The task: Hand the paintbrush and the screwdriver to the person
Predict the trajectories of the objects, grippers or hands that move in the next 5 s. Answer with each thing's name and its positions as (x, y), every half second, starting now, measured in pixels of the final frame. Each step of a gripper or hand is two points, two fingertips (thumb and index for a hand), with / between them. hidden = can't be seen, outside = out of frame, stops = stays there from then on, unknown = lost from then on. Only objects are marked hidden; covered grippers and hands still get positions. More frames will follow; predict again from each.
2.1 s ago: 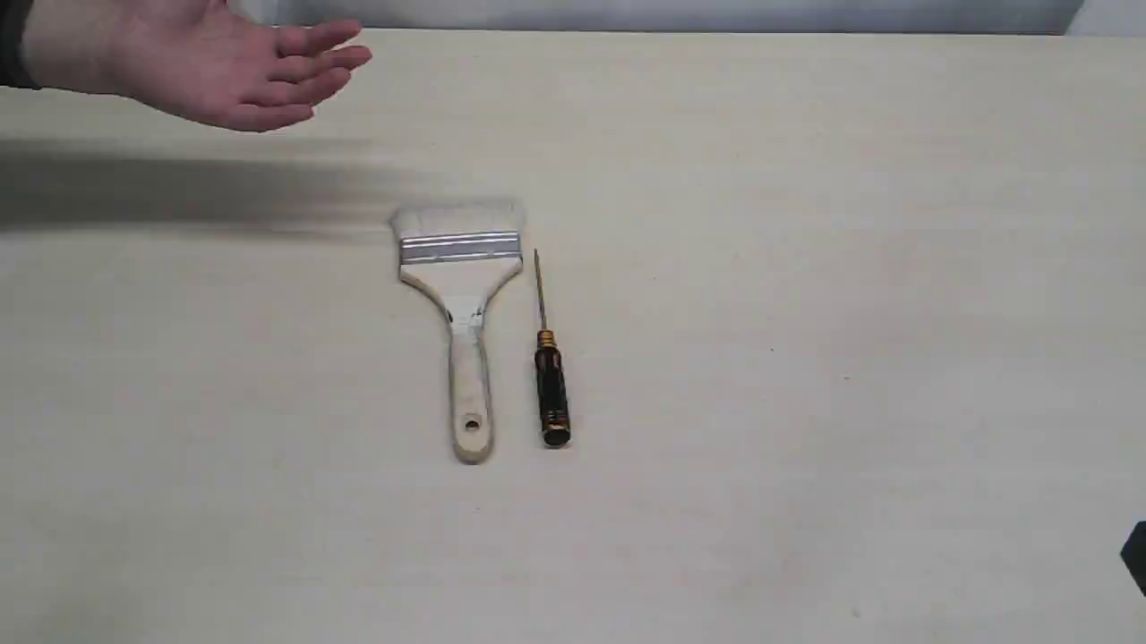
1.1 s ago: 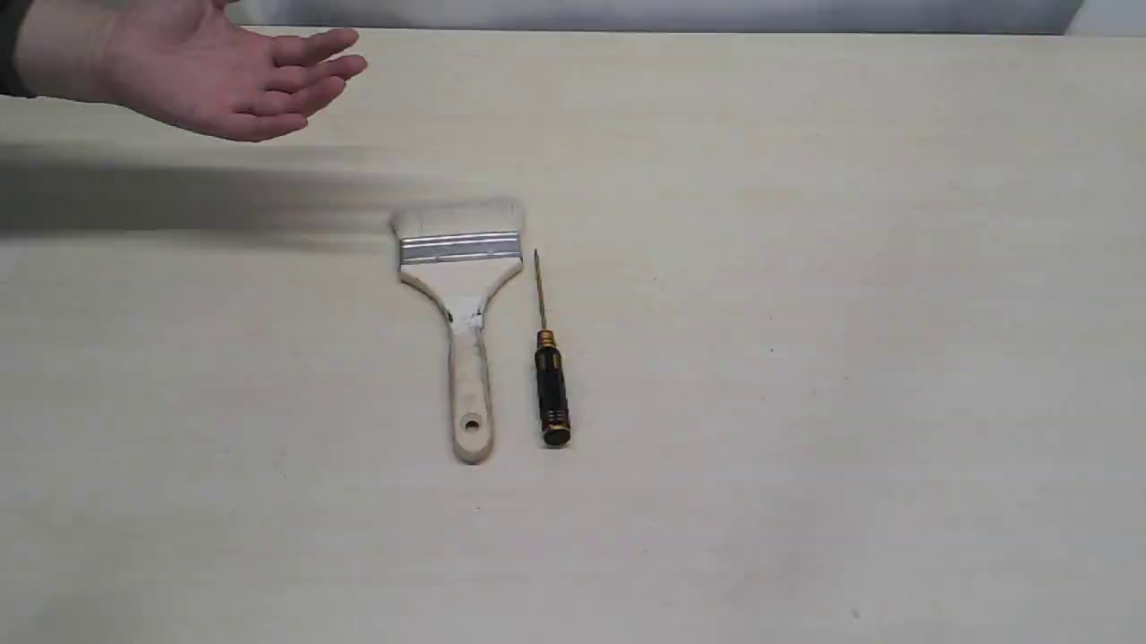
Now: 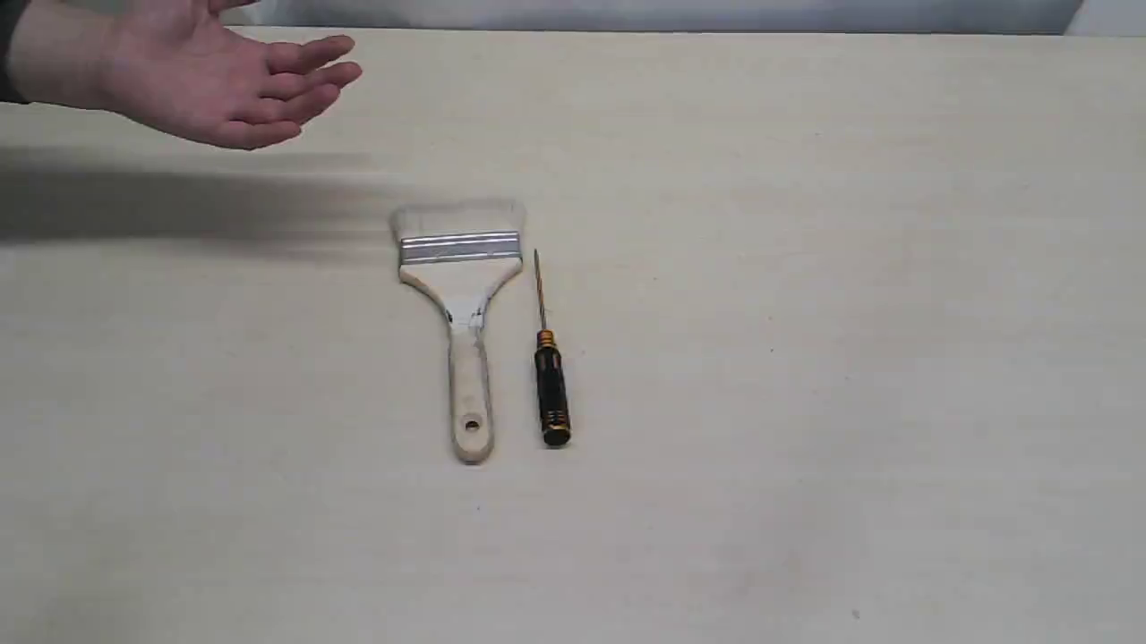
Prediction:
wooden paintbrush: (464, 315) (464, 315) (464, 315) (464, 315) (464, 315) (464, 315) (464, 315) (435, 319) (423, 320) stops
black and gold screwdriver: (548, 360) (548, 360) (548, 360) (548, 360) (548, 360) (548, 360) (548, 360) (552, 365) (489, 292) (408, 199) (328, 106)
person's hand: (265, 0)/(353, 43) (270, 0)/(353, 50) (270, 0)/(353, 50) (269, 0)/(353, 46) (270, 0)/(352, 47) (272, 0)/(353, 47) (274, 0)/(356, 45) (277, 1)/(355, 53) (280, 21)/(366, 80) (283, 46)/(380, 111) (286, 70)/(395, 142)
robot's right gripper: outside outside outside (645, 293)/(663, 273) (482, 170)/(557, 144) (489, 310)/(556, 283) (499, 359)/(563, 333) (540, 388)/(574, 374) (545, 374)/(569, 360) (453, 101)/(487, 89) (278, 40)/(312, 30)

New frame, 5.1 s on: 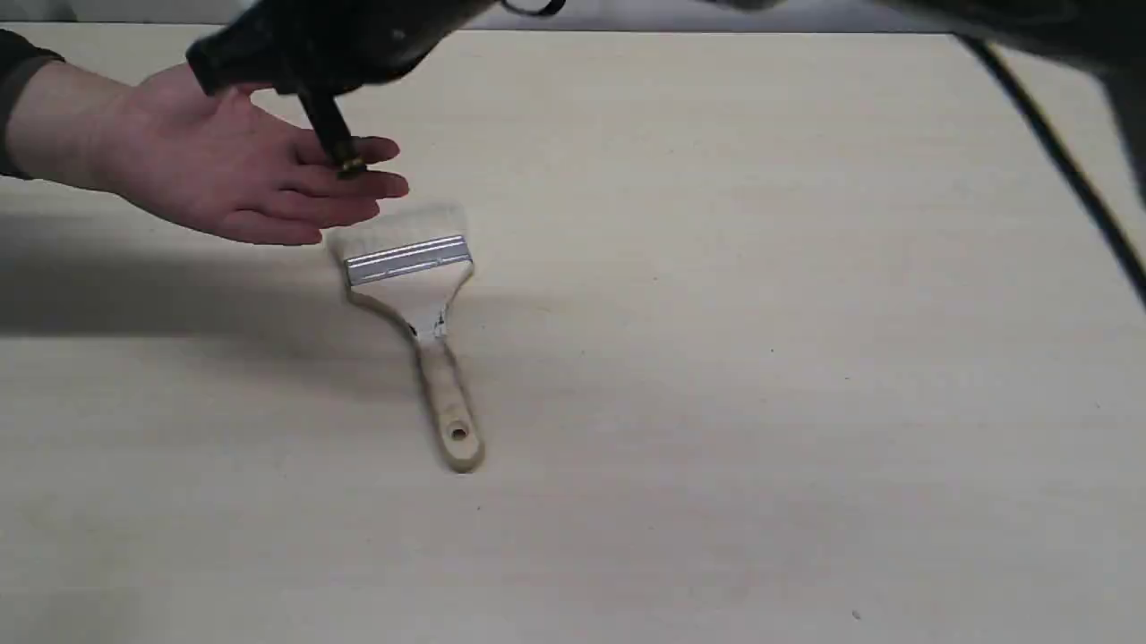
wooden paintbrush: (421, 320) (421, 320) (421, 320) (421, 320) (421, 320) (421, 320) (421, 320) (420, 319) (410, 307) (416, 304) (415, 292)
black and gold screwdriver: (312, 88) (259, 136) hidden hidden hidden hidden hidden hidden hidden hidden hidden
person's hand: (286, 75)/(398, 149) (251, 80)/(348, 186) outside outside outside (205, 0)/(294, 29) (300, 0)/(399, 64) (319, 0)/(398, 68) stops
robot's right gripper: (275, 91)/(307, 80) (230, 139)/(291, 117) (240, 41)/(317, 24) (413, 165)/(480, 139) (417, 270)/(488, 237) (396, 296)/(465, 266) (403, 337)/(470, 308) (397, 347)/(463, 320) (400, 342)/(453, 320) (421, 353)/(474, 329) (434, 348)/(471, 329)

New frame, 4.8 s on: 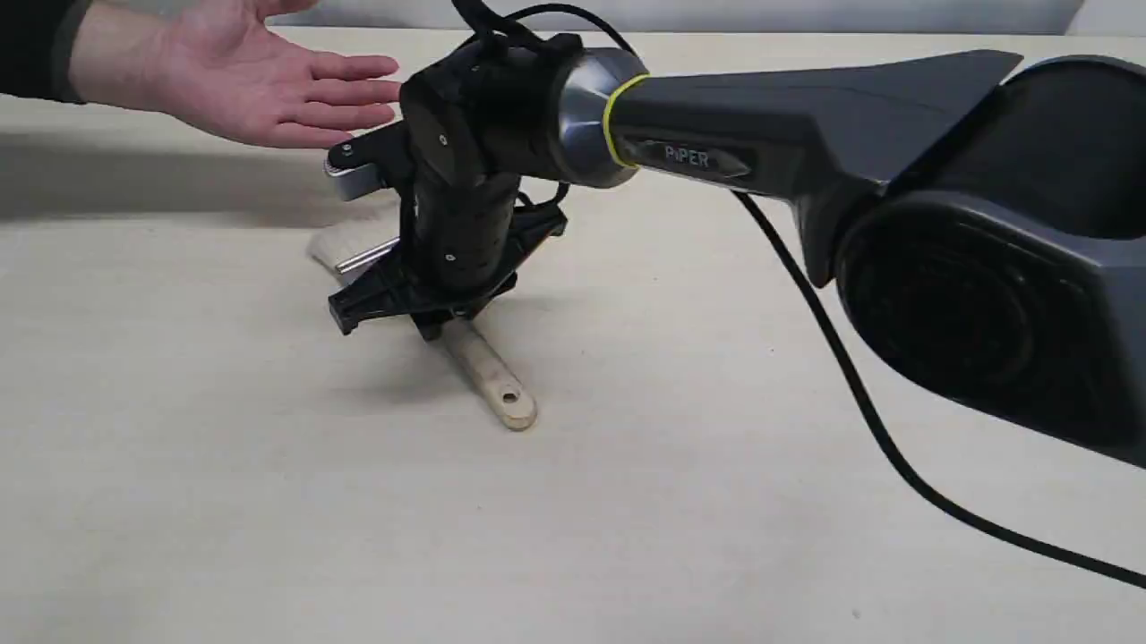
wooden paintbrush: (423, 302) (403, 277) (326, 139) (278, 108) (263, 125) hidden hidden hidden hidden hidden hidden
person's hand: (317, 0)/(398, 64) (321, 3)/(396, 69) (315, 41)/(409, 103) (285, 68)/(380, 132) (269, 75)/(355, 143) outside outside outside outside outside outside
robot's right gripper: (434, 349)/(472, 331) (434, 347)/(473, 327) (331, 176)/(378, 159) (287, 148)/(330, 129) (315, 96)/(326, 90) outside (626, 145)/(633, 140) (736, 409)/(743, 404) (769, 488)/(775, 483) (842, 301)/(850, 297) outside

